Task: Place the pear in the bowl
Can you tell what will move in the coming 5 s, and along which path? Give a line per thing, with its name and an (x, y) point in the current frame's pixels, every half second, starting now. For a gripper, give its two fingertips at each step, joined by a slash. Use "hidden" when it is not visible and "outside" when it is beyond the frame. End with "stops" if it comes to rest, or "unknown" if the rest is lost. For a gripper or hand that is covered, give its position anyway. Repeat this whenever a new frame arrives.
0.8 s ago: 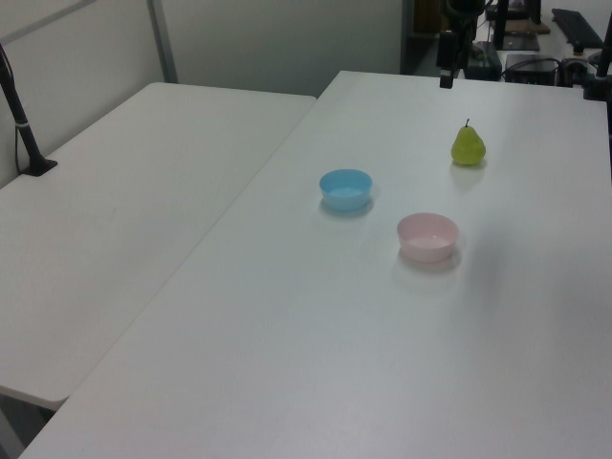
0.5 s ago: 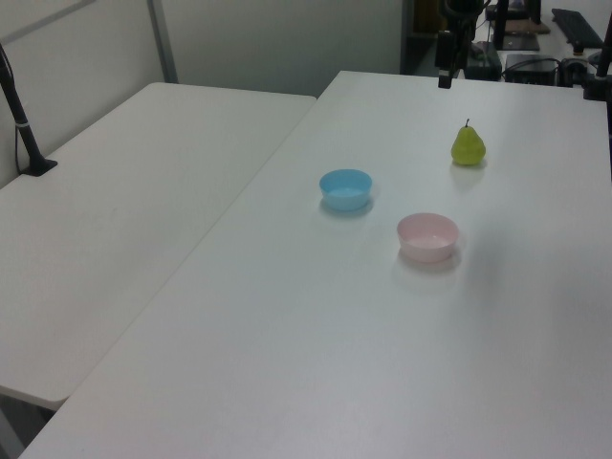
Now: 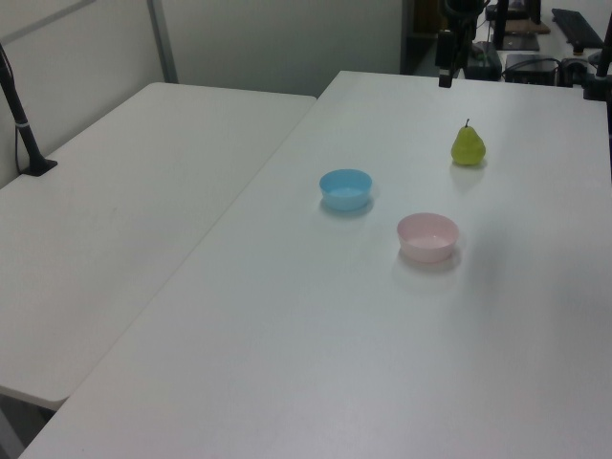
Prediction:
green pear: (469, 146) (469, 146) (469, 146) (469, 146) (469, 146) (469, 146) (469, 144) (459, 134) (443, 143) (432, 183) (427, 211)
gripper: (460, 68)/(445, 87) (475, 52)/(463, 69) (483, 66)/(476, 82) (482, 102)/(477, 118) (473, 130)/(469, 147) (471, 140)/(468, 156) (471, 143)/(469, 156) (466, 126)/(463, 140) (448, 137)/(442, 152) (436, 177)/(428, 195) (430, 212)/(424, 232)

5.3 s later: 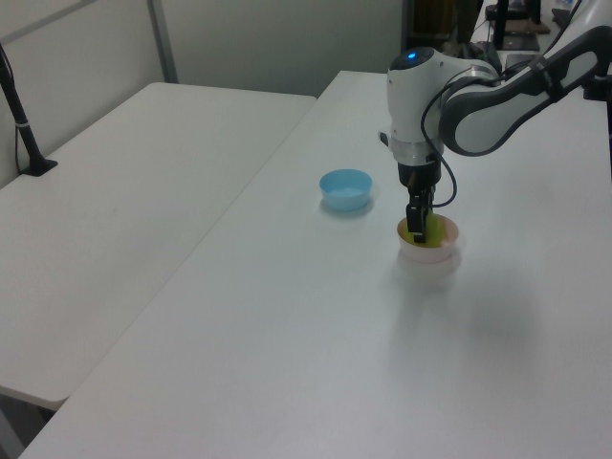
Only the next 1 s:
gripper: (427, 219)/(420, 242) (427, 198)/(419, 226) (444, 113)/(432, 136)

